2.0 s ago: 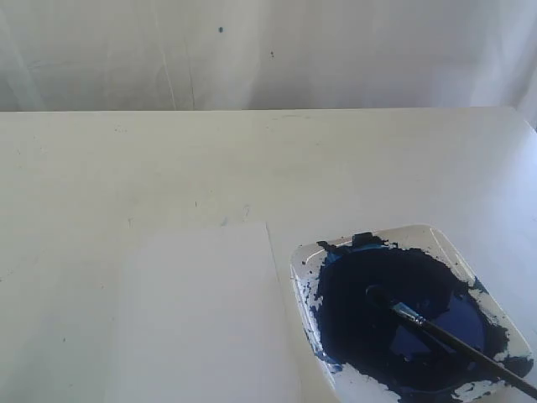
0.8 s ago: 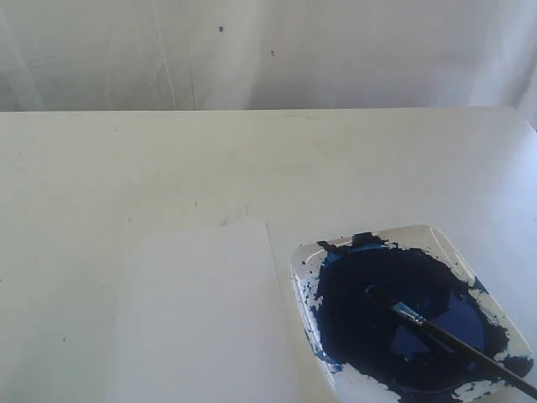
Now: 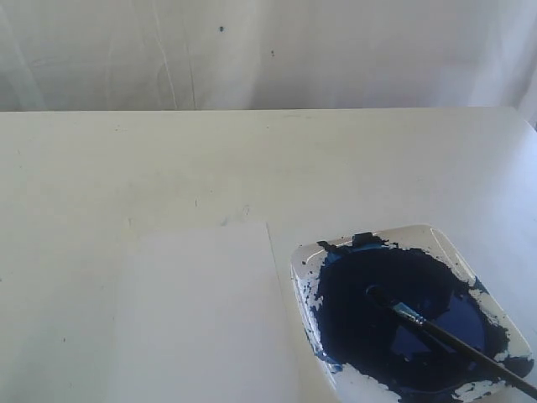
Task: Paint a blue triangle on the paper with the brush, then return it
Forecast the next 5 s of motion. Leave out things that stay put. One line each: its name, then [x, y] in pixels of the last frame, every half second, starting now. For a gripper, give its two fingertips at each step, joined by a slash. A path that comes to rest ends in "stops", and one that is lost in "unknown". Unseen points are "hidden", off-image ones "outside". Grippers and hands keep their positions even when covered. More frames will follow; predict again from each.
black-handled paintbrush: [495, 368] [495, 368] [498, 363] [499, 358] [504, 342] [509, 326] [512, 314] stops
robot's right gripper: outside [477, 353]/[477, 353] outside outside outside outside [535, 320]/[535, 320] [531, 304]/[531, 304] outside [533, 318]/[533, 318] [525, 308]/[525, 308]

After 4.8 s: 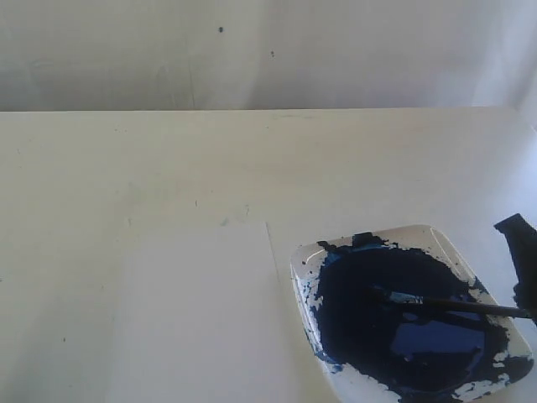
black-handled paintbrush: [512, 312] [512, 312] [512, 312] [512, 312] [512, 312] [512, 312] [512, 312] [512, 312] [512, 311] [512, 309] [505, 262]
robot's right gripper: [518, 294]/[518, 295] [535, 305]/outside outside [530, 282]/outside [535, 283]/outside [522, 295]/[531, 330] [517, 291]/[524, 324] [524, 294]/[530, 327] [524, 296]/[528, 319] [525, 300]/[527, 314] [526, 303]/[528, 314]

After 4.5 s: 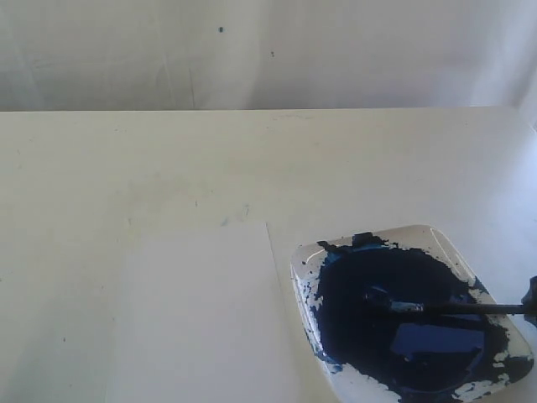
black-handled paintbrush: [512, 309] [505, 262] [499, 214] [486, 149] [456, 125] [447, 156] [449, 173] [450, 178] [447, 160] [445, 142] [444, 134]
robot's right gripper: [525, 300]/[527, 314] [526, 303]/[528, 314] [521, 262]/[522, 273] [486, 124]/[494, 131] [445, 93]/[455, 91] [432, 154]/[442, 150] [437, 169]/[448, 166] [438, 170]/[448, 166] [428, 154]/[438, 150] [426, 136]/[435, 132] [426, 136]/[435, 132]

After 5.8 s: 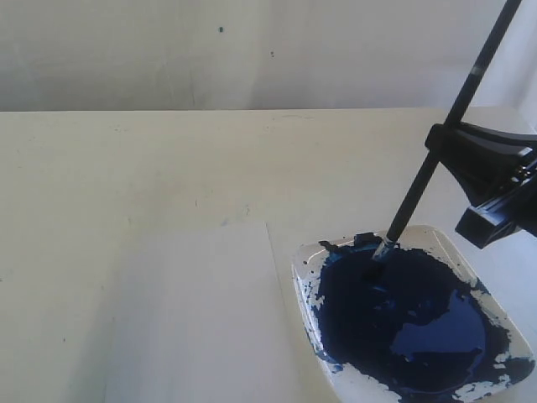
robot's left gripper: outside [91, 320]/[94, 321] [132, 334]/[134, 336] [136, 353]/[138, 354] [135, 360]/[137, 362] [133, 362]/[134, 363] [132, 363]/[133, 364] [131, 363]/[132, 364] [132, 364]/[133, 365] [126, 365]/[128, 366] [135, 357]/[137, 358]

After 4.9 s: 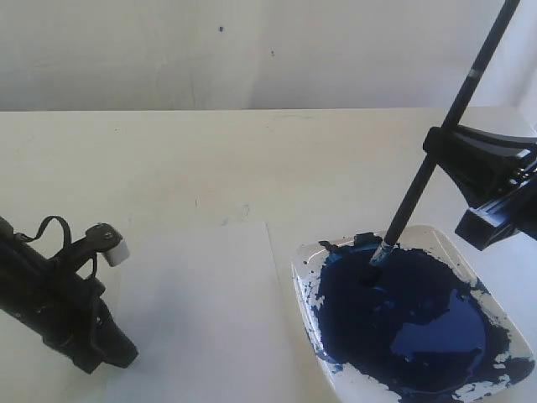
black-handled paintbrush: [444, 134] [444, 134] [439, 151] [434, 168] [430, 178] [427, 183] [428, 182] [431, 178] [413, 146] [310, 125] [201, 148]
robot's left gripper: [131, 359]/[132, 361] [152, 341]/[154, 342] [137, 357]/[138, 359] stops
robot's right gripper: [426, 136]/[435, 132] [426, 136]/[435, 132] [426, 136]/[435, 132] [424, 155]/[433, 152] [419, 165]/[428, 162] [414, 175]/[423, 171] [415, 174]/[424, 171] [415, 175]/[424, 172] [411, 144]/[420, 139] [288, 118]/[296, 111] [181, 151]/[190, 146]

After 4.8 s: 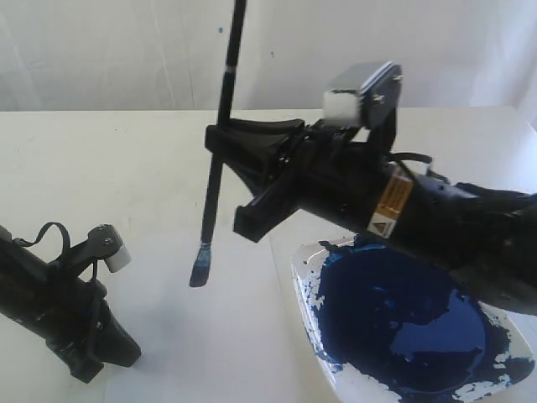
black-handled paintbrush: [221, 137] [170, 165] [185, 175] [204, 168] [222, 162] [224, 142] [207, 152] [187, 171] [174, 179] [187, 185] [221, 193]
robot's right gripper: [207, 135]/[216, 129] [161, 155]/[170, 150] [175, 162]/[184, 158] [187, 162]/[197, 158] [214, 152]/[223, 148] [222, 137]/[232, 132] [188, 137]/[201, 134] [167, 153]/[181, 151] [163, 165]/[177, 163] [167, 173]/[180, 170] [209, 180]/[221, 178]

